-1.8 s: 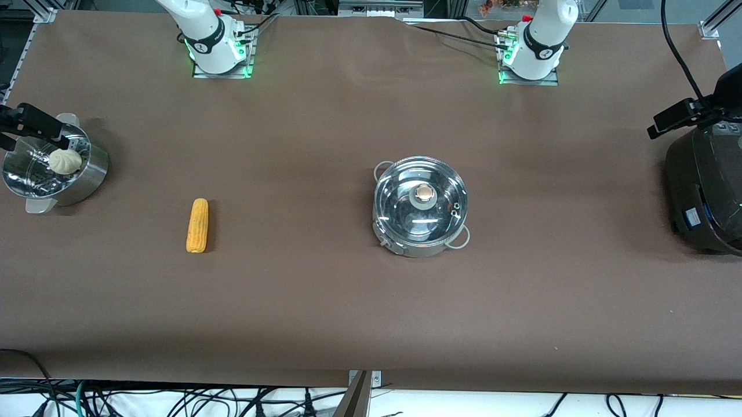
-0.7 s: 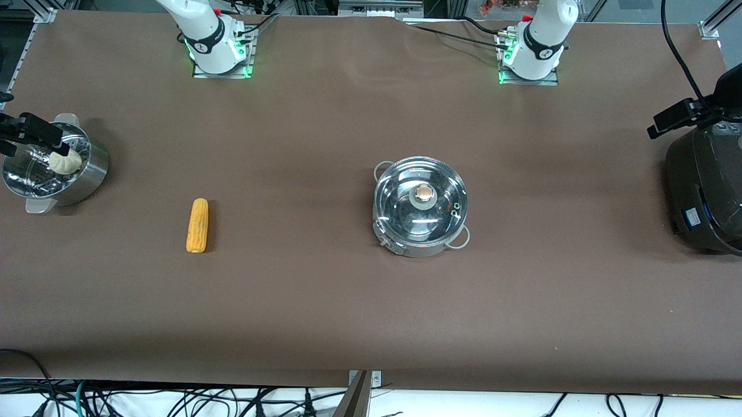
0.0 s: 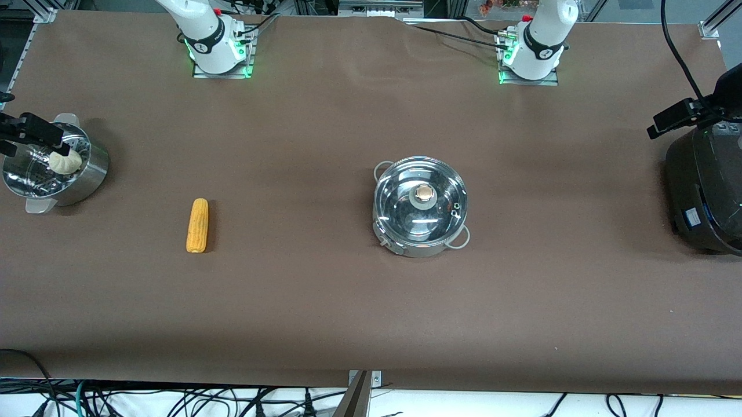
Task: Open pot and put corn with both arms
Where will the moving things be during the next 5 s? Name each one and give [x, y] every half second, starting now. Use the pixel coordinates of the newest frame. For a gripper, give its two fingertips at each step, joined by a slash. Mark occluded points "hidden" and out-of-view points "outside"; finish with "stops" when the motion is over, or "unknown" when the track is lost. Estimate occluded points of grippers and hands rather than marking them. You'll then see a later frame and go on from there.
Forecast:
robot's left gripper: [651, 133]/[696, 125] [650, 133]/[695, 125] [650, 133]/[695, 125] [650, 134]/[695, 126] [647, 138]/[692, 129] [641, 137]/[686, 130] [646, 134]/[692, 138] [634, 133]/[678, 140] [573, 136]/[617, 140] [496, 150]/[538, 151] [428, 155]/[465, 154]
robot's right gripper: [16, 152]/[65, 152] [16, 152]/[66, 152] [21, 165]/[69, 164] [54, 187]/[96, 186] [84, 214]/[122, 213] [152, 237]/[186, 236] [167, 241]/[200, 241] [172, 231]/[203, 231] [175, 226]/[205, 226] stops

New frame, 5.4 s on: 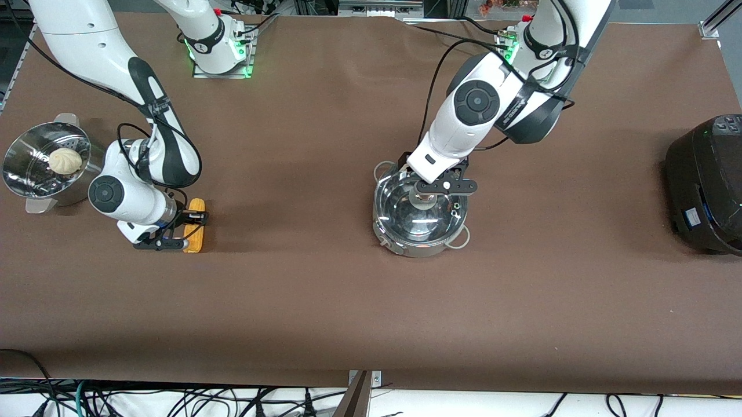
yellow corn cob: [195, 226] [194, 226] [194, 227] [188, 231] [180, 235] [170, 237] [167, 238] [176, 239] [208, 235] [270, 220] [340, 202]
glass pot lid with knob: [422, 199] [422, 199] [422, 199] [422, 199] [422, 199] [422, 199] [422, 199] [426, 197] [467, 187] [524, 202] [562, 212]
robot's left gripper: [409, 172]/[444, 172] [404, 178]/[438, 179] [407, 185]/[440, 185] [406, 188]/[437, 189] [406, 193]/[435, 194] [406, 194]/[434, 194] [412, 195]/[431, 195] [415, 193]/[434, 193] [457, 180]/[478, 179] [520, 196]/[540, 198] [562, 204]/[581, 209]
robot's right gripper: [187, 222]/[201, 222] [189, 222]/[199, 222] [189, 224]/[197, 224] [183, 228]/[192, 228] [178, 231]/[187, 231] [165, 234]/[174, 234] [160, 233]/[170, 233] [171, 235]/[181, 235] [203, 231]/[213, 231] [265, 215]/[275, 217] [338, 196]/[349, 197]

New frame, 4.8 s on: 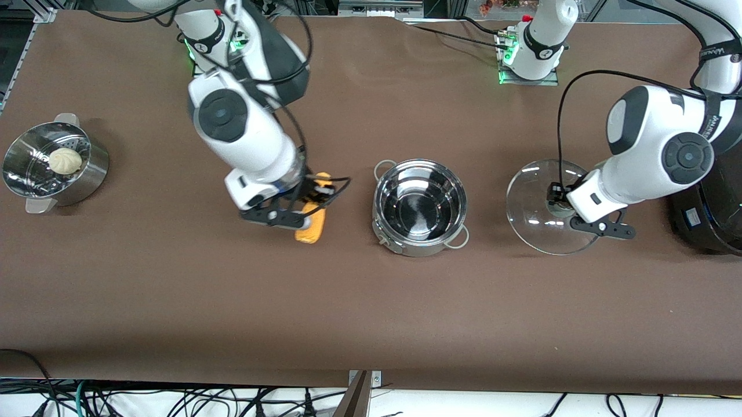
yellow corn cob: [314, 209] [374, 194] [403, 191] [413, 193] [419, 197] [422, 200] [423, 200] [431, 203] stops
glass pot lid with knob: [555, 207] [571, 219] [571, 231] [566, 236] [561, 238] stops
robot's left gripper: [551, 201]/[571, 204] [568, 211]/[586, 216] [572, 226]/[589, 231] [559, 232]/[575, 236] [555, 231]/[581, 237] [555, 229]/[585, 236] [569, 208]/[601, 214] [597, 193]/[634, 201] [646, 144]/[692, 155] [654, 124]/[706, 129] [659, 132]/[710, 129]
robot's right gripper: [311, 204]/[321, 205] [368, 190]/[378, 190] [399, 184]/[409, 184] [410, 189]/[420, 188] [415, 194]/[425, 194] [414, 198]/[424, 198] [405, 198]/[433, 196] [396, 192]/[431, 190] [329, 207]/[369, 203] [223, 227]/[265, 233] [126, 222]/[169, 232]

